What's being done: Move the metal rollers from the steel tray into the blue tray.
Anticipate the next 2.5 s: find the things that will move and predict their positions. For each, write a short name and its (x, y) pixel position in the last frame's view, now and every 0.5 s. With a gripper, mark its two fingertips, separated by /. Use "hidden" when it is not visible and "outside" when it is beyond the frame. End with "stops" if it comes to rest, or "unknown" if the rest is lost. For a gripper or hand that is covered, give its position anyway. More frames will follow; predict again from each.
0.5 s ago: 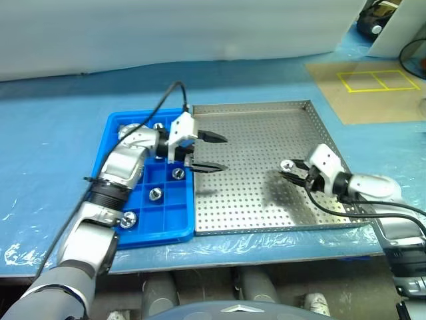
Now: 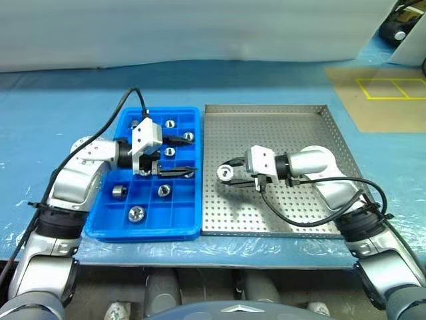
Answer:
silver metal roller: (225, 174) (193, 191) (190, 206) (192, 210) stops
left gripper: (194, 142)/(198, 169) (180, 150)/(185, 178) (177, 151)/(183, 178) (180, 147)/(185, 174) (179, 137)/(186, 160) (178, 129)/(188, 149)
right gripper: (219, 167)/(220, 182) (188, 183)/(189, 201) (183, 190)/(188, 214) (190, 175)/(194, 206) (230, 144)/(224, 170) (260, 119)/(246, 141)

